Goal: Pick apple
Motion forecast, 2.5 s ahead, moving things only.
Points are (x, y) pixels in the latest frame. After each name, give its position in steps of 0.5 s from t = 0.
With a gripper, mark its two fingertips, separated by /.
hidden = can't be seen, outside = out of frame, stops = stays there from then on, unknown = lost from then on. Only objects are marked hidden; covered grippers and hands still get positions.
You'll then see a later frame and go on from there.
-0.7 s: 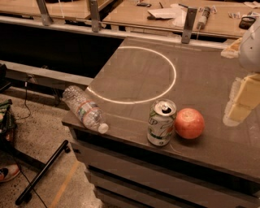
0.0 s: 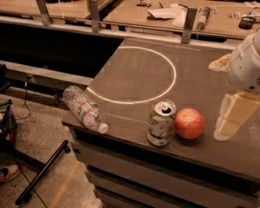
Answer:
red apple: (189, 124) (189, 125) (190, 127) (194, 124) (207, 112) (220, 99)
robot gripper: (210, 67)/(220, 137) (198, 86)/(206, 142) (185, 105)/(193, 146) (181, 114)/(188, 144) (194, 102)/(200, 131) (206, 89)/(212, 117)

